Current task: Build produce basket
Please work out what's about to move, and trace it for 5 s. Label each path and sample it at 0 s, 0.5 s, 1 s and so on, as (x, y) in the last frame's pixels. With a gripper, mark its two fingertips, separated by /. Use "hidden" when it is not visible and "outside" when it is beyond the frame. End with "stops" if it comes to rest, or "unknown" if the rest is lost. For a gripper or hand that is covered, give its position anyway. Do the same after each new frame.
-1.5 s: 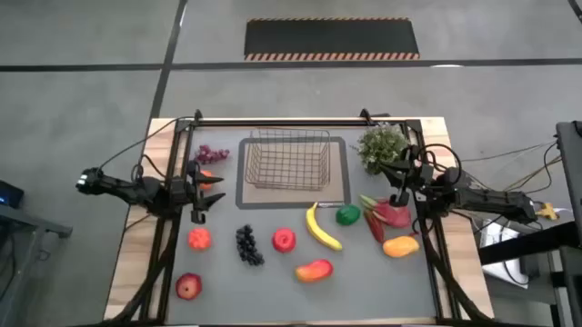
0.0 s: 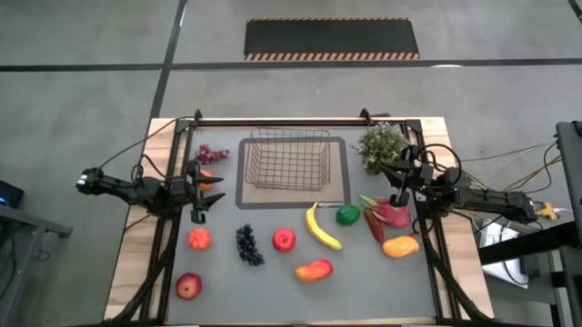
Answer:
robot's left gripper: (228, 183)/(229, 195) (228, 183)/(229, 195) (215, 172)/(215, 183) (197, 160)/(196, 171) (210, 164)/(206, 173) (235, 163)/(232, 171) (284, 201)/(283, 209) (297, 231)/(301, 238) (288, 231)/(292, 245) (287, 231)/(290, 253) (286, 230)/(289, 251)
robot's right gripper: (374, 167)/(375, 166) (374, 167)/(375, 166) (378, 155)/(378, 155) stops

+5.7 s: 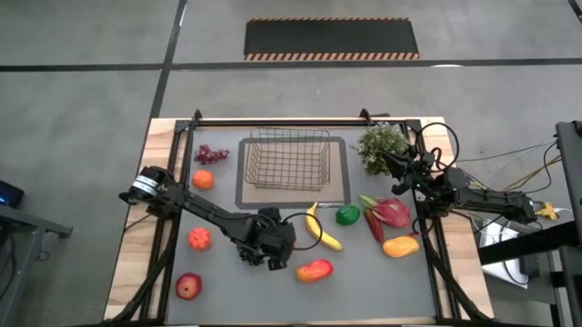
bright red round fruit: (284, 240) (293, 211) (293, 158) (279, 147) (280, 150) (280, 154) stops
robot's left gripper: (284, 230)/(287, 247) (301, 207)/(304, 224) (283, 139)/(293, 149) (273, 146)/(283, 155) (275, 146)/(285, 155) (276, 147)/(285, 156) (275, 146)/(286, 157) (279, 144)/(290, 158) (296, 152)/(301, 174) (282, 149)/(287, 174) (279, 161)/(282, 186)
robot's right gripper: (378, 155)/(378, 154) (377, 155)/(378, 155) (377, 156)/(377, 155) (377, 156)/(377, 155) (377, 156)/(377, 155) (377, 155)/(378, 155) (377, 155)/(378, 155) (378, 155)/(378, 154) (375, 160)/(377, 156) (372, 170)/(373, 161) (350, 176)/(350, 169)

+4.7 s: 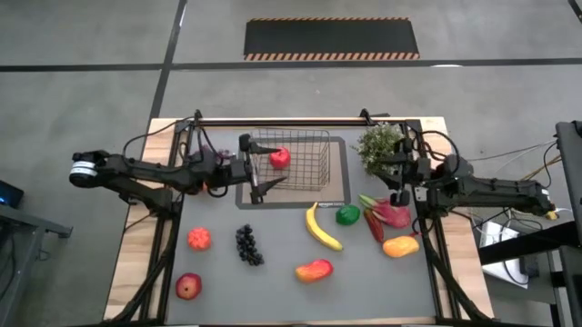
green lime: (347, 215) (347, 215) (347, 215) (347, 215) (347, 215) (347, 215) (347, 215) (310, 185) (299, 158) (298, 150) (300, 156)
robot's left gripper: (282, 153)/(286, 177) (277, 163)/(279, 188) (272, 159)/(275, 184) (271, 157)/(275, 182) (270, 156)/(275, 181) (265, 153)/(270, 178) (261, 159)/(265, 183) (254, 163)/(258, 187) (253, 167)/(256, 190) stops
robot's right gripper: (362, 173)/(362, 164) (348, 182)/(348, 177) (347, 196)/(347, 195) (352, 205)/(352, 203) (350, 218)/(348, 201) (350, 225)/(345, 207) (345, 226)/(343, 213) (310, 188)/(312, 173) (298, 156)/(304, 144) (301, 163)/(306, 152) (303, 163)/(308, 152)

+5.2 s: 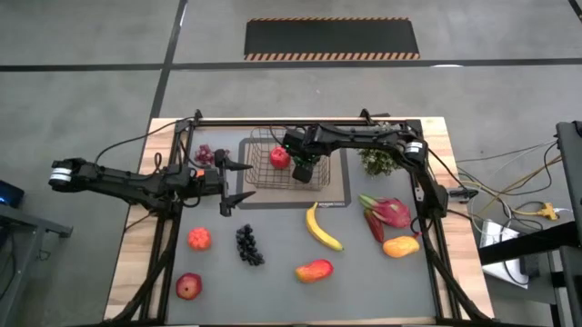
robot's left gripper: (253, 168)/(256, 190) (253, 168)/(256, 190) (254, 170)/(256, 191) (260, 184)/(261, 202) (264, 221)/(267, 236) (206, 227)/(220, 241) (192, 228)/(207, 240) (191, 230)/(206, 242) (194, 231)/(208, 243) (193, 230)/(207, 243) (193, 234)/(206, 247)
robot's right gripper: (303, 165)/(308, 154) (302, 164)/(309, 150) (300, 162)/(305, 147) (303, 179)/(305, 164) (305, 191)/(305, 174) (306, 198)/(306, 182) stops

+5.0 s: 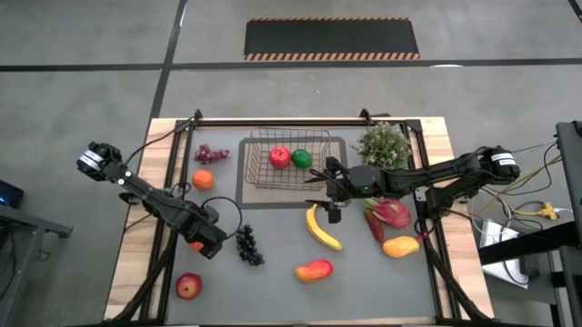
ribbed orange-red fruit: (199, 239) (199, 239) (199, 239) (199, 240) (199, 241) (200, 240) (199, 238) (200, 237) (219, 229) (239, 220) (261, 190)
robot's left gripper: (193, 234)/(206, 247) (192, 235)/(204, 250) (189, 237)/(201, 252) (191, 238)/(203, 253) (189, 244)/(201, 258) (192, 238)/(206, 250) (189, 231)/(203, 243) (190, 232)/(205, 243) (193, 234)/(205, 244) (225, 230)/(235, 242) (260, 171)/(267, 186)
robot's right gripper: (305, 199)/(305, 183) (305, 199)/(305, 183) (305, 199)/(305, 183) (305, 199)/(305, 183) (305, 199)/(305, 183) (305, 199)/(305, 183) (305, 199)/(305, 183) (306, 199)/(305, 184) (306, 199)/(305, 184) (306, 200)/(306, 184) (318, 202)/(317, 186)

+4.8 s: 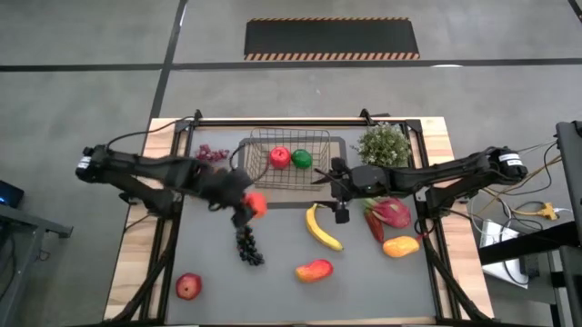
ribbed orange-red fruit: (255, 204) (271, 170) (272, 168) (271, 169) stops
robot's left gripper: (248, 194)/(256, 208) (271, 156)/(278, 170) (266, 161)/(271, 175) (267, 161)/(272, 175) (267, 161)/(272, 175) (268, 160)/(273, 175) (269, 164)/(274, 178) (269, 160)/(275, 177) (296, 168)/(298, 190) (283, 184)/(281, 207) (282, 181)/(281, 204)
robot's right gripper: (314, 201)/(313, 185) (319, 202)/(318, 186) (319, 203)/(318, 187) (319, 203)/(318, 187) (320, 203)/(319, 188) (320, 203)/(319, 188) (320, 203)/(319, 188) (319, 203)/(319, 187) (318, 207)/(317, 190) (321, 215)/(320, 198) (325, 242)/(322, 225)

